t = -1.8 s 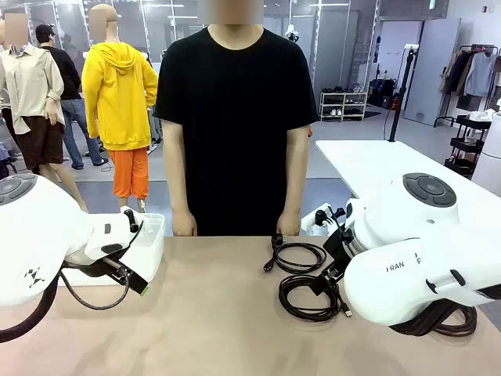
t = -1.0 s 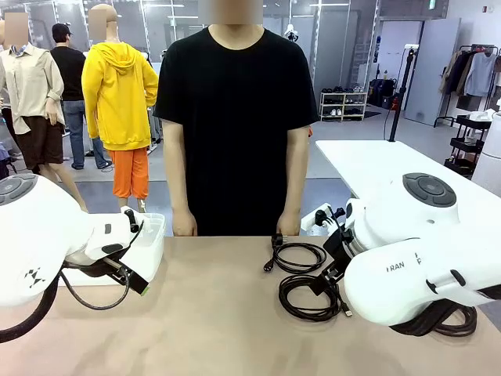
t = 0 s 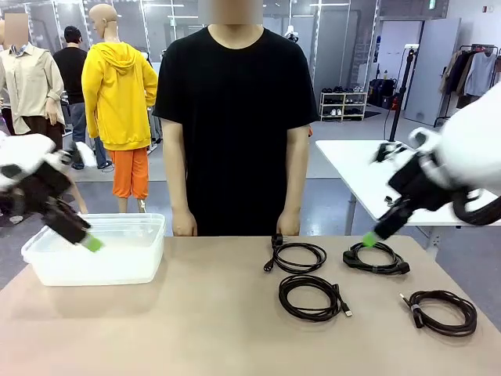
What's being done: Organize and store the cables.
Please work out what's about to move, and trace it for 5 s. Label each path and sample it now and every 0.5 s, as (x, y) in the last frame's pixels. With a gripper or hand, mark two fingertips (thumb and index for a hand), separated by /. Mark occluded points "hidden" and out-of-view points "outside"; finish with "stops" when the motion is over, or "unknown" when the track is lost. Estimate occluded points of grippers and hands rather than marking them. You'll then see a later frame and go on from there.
coiled black power cable: (296, 255) (296, 255) (296, 255) (296, 255) (296, 255) (295, 255) (291, 252) (290, 225) (292, 196) (297, 181) (321, 175)
hand on the left: (195, 237)/(189, 245) (195, 237)/(189, 245) (199, 237)/(194, 246) (204, 237)/(199, 246) (218, 235)/(214, 243) (218, 233)/(213, 237) (221, 233)/(216, 237) (235, 232)/(229, 239) (286, 190)/(287, 201) (306, 180)/(307, 191) (345, 185)/(348, 194)
hand on the right: (278, 234)/(284, 243) (278, 234)/(284, 243) (281, 234)/(287, 242) (285, 233)/(290, 239) (290, 221)/(291, 227) (273, 245)/(281, 251) (273, 245)/(279, 251) (274, 212)/(281, 220) (284, 181)/(292, 188) (298, 171)/(305, 176) (324, 163)/(332, 166)
robot's left gripper: (103, 250)/(93, 232) outside outside stops
robot's right gripper: (380, 225)/(364, 243) (484, 230)/(486, 248) outside outside outside outside outside outside outside outside (475, 242)/(470, 258)

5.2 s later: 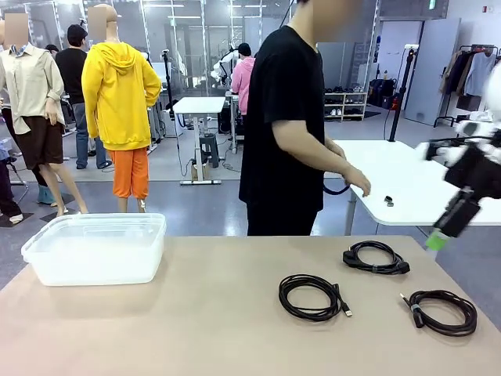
coiled black power cable: (333, 174) (333, 174) (337, 174) (317, 174) (278, 173) (256, 172) (261, 185) (265, 188) (257, 187) (242, 192) (235, 184)
black power cable with grey strap: (376, 258) (376, 258) (376, 258) (376, 258) (376, 258) (376, 258) (376, 258) (376, 257) (375, 249) (373, 226) (322, 229)
small grey cable tie: (387, 199) (379, 198) (352, 179) (315, 166) (276, 160) (250, 161) (257, 164) (261, 167) (256, 168) (237, 172) (230, 163)
hand on the left: (363, 188)/(367, 195) (372, 193)/(378, 195) (350, 176)/(353, 181) (314, 163)/(314, 170) (274, 157)/(273, 163) (247, 159)/(246, 164) (256, 161)/(254, 166) (259, 162)/(258, 168) (254, 164)/(253, 169) (236, 168)/(234, 175) (227, 161)/(227, 167)
hand on the right: (336, 160)/(344, 162) outside (331, 157)/(341, 165) (309, 156)/(318, 164) (272, 154)/(279, 161) (255, 159)/(258, 168) (260, 161)/(265, 171) (264, 165)/(265, 175) (259, 167)/(261, 179) (238, 169)/(239, 177) (233, 168)/(238, 172)
robot's right gripper: (442, 231)/(435, 248) (407, 226)/(404, 243) (398, 230)/(396, 247) (395, 233)/(394, 251) (383, 252)/(385, 273) (380, 254)/(381, 275) (375, 264)/(375, 274) (375, 266)/(376, 274) (376, 259)/(377, 263) (373, 235)/(373, 238) (324, 237)/(324, 241)

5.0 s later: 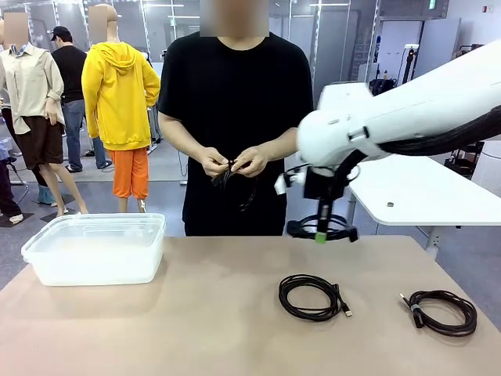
coiled black power cable: (235, 184) (238, 185) (242, 179) (244, 176) (244, 176) (244, 176) (243, 176) (243, 178) (243, 179) (241, 178) (239, 176)
black power cable with grey strap: (322, 229) (277, 252) (243, 283) (237, 293) stops
small grey cable tie: (230, 163) (234, 165) (240, 157) (244, 155) hidden hidden (239, 157) (241, 160) (241, 162) (238, 160) (236, 159)
hand on the left: (227, 161)/(227, 167) (230, 162)/(230, 169) (236, 155)/(233, 161) (241, 154)/(236, 159) (239, 152)/(236, 160) (239, 154)/(235, 161) (239, 157)/(235, 162) (239, 158)/(238, 165) (239, 158)/(240, 167) (237, 157)/(237, 165) (237, 157)/(235, 164)
hand on the right: (233, 168)/(238, 172) (238, 164)/(243, 170) (244, 156)/(250, 162) (246, 153)/(250, 158) (245, 153)/(248, 159) (245, 153)/(246, 159) (244, 154)/(243, 159) (246, 157)/(245, 164) (246, 159)/(245, 167) (242, 156)/(242, 162) (240, 154)/(239, 160)
robot's left gripper: outside outside outside outside outside outside outside outside outside outside (28, 253)/(26, 229)
robot's right gripper: (324, 237)/(324, 241) (270, 267)/(269, 272) (239, 296)/(238, 301) (235, 296)/(231, 317) (240, 283)/(233, 307) (287, 263)/(278, 285) (375, 245)/(371, 266) (472, 270)/(480, 298) outside stops

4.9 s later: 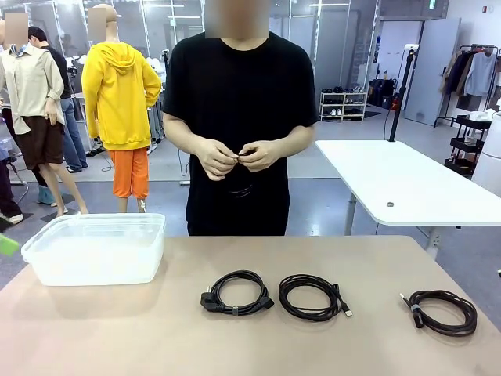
coiled black power cable: (239, 176) (241, 176) (245, 176) (250, 175) (260, 183) (294, 206) (350, 252) (356, 260) (360, 266) stops
black power cable with grey strap: (237, 294) (237, 294) (237, 294) (237, 294) (237, 294) (237, 294) (237, 294) (237, 294) (237, 294) (236, 291) (231, 276)
small grey cable tie: (236, 158) (238, 160) (241, 162) (245, 162) (256, 182) (289, 210) (352, 266) (357, 273) (362, 279) stops
hand on the left: (236, 157)/(234, 163) (237, 160)/(237, 167) (240, 157)/(239, 167) (243, 156)/(241, 167) (247, 173)/(244, 184) (257, 186)/(255, 201) outside outside outside outside outside
hand on the right: (240, 153)/(239, 159) (240, 157)/(242, 162) (245, 157)/(245, 166) (252, 156)/(250, 172) (277, 183)/(266, 190) (311, 198)/(308, 209) (364, 238)/(356, 242) (351, 223)/(343, 227) (326, 210)/(321, 214) (305, 211)/(304, 217) (320, 220)/(320, 227)
robot's left gripper: (9, 251)/(7, 229) (120, 279)/(119, 244) (176, 322)/(180, 281) (176, 322)/(180, 281) (189, 324)/(190, 285) (223, 313)/(221, 280) (234, 318)/(233, 288) (235, 321)/(235, 292) (237, 314)/(237, 306) (237, 312)/(237, 309) (236, 288)/(236, 284)

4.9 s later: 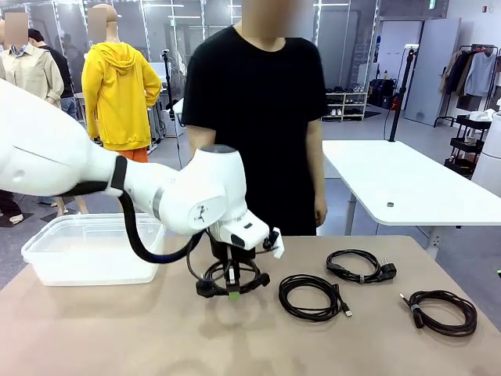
black power cable with grey strap: (233, 279) (225, 264) (218, 248) (179, 218) (131, 203) (95, 216) (88, 230) (103, 257) stops
coiled black USB cable: (312, 298) (312, 298) (312, 298) (311, 298) (303, 294) (296, 255) (311, 182) (299, 183) (272, 173) (268, 166) (277, 165)
hand on the left: outside outside (315, 227)/(312, 236) (330, 266)/(321, 273) (330, 290)/(317, 297) (310, 248)/(302, 258) (307, 172)/(308, 184) (293, 177)/(294, 190) (265, 175)/(271, 184) (258, 162)/(264, 172) (270, 158)/(272, 168)
hand on the right: (318, 219)/(317, 226) (330, 225)/(331, 231) (342, 230)/(345, 236) (340, 227)/(341, 233) (339, 222)/(337, 230) (339, 211)/(341, 224) (332, 183)/(335, 205) (310, 181)/(305, 192) (283, 168)/(283, 183) (281, 162)/(280, 173) (292, 160)/(289, 169)
robot's left gripper: (237, 298)/(237, 292) (222, 263)/(222, 257) (219, 264)/(219, 258) (195, 240)/(196, 235) (123, 220)/(126, 215) (88, 235)/(90, 230) (88, 245)/(90, 240) (86, 250)/(92, 233) stops

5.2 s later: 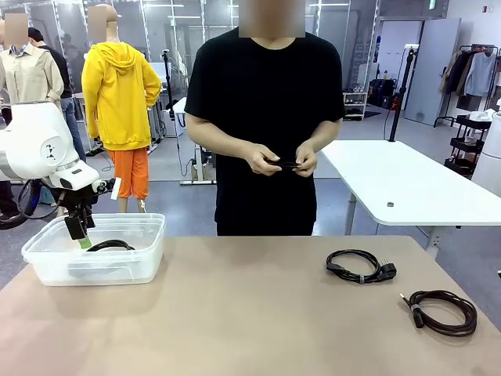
coiled black USB cable: (285, 165) (292, 157) (294, 157) (291, 156) (295, 154) (298, 156) (305, 157) (323, 158) (324, 164) stops
small grey cable tie: (391, 204) (391, 204) (391, 204) (391, 204) (391, 204) (391, 204) (391, 204) (391, 204) (391, 204) (367, 181) (329, 150)
hand on the left: (279, 158)/(280, 168) (287, 153)/(289, 162) (289, 152)/(292, 162) (287, 153)/(289, 161) (294, 149)/(297, 159) (302, 151)/(305, 161) (310, 154)/(311, 161) (329, 155)/(330, 161) (334, 160)/(337, 167) (333, 158)/(336, 165) (329, 157)/(332, 164)
hand on the right: (299, 161)/(296, 168) (308, 152)/(304, 160) (308, 154)/(303, 162) (298, 150)/(301, 159) (302, 149)/(300, 159) (306, 152)/(305, 161) (313, 151)/(312, 161) (329, 152)/(333, 162) (391, 199)/(397, 202) (367, 180)/(367, 183) (330, 150)/(326, 154)
robot's left gripper: (88, 248)/(93, 229) (84, 226)/(88, 207) (63, 217)/(68, 198) (37, 252)/(40, 229) (19, 270)/(26, 243) (14, 273)/(22, 246) (10, 273)/(17, 247) stops
robot's right gripper: (499, 279)/outside (499, 279)/outside (499, 279)/outside (499, 279)/outside (499, 279)/outside (499, 279)/outside (499, 279)/outside (499, 279)/outside (499, 279)/outside (493, 268)/outside (432, 237)/(445, 269)

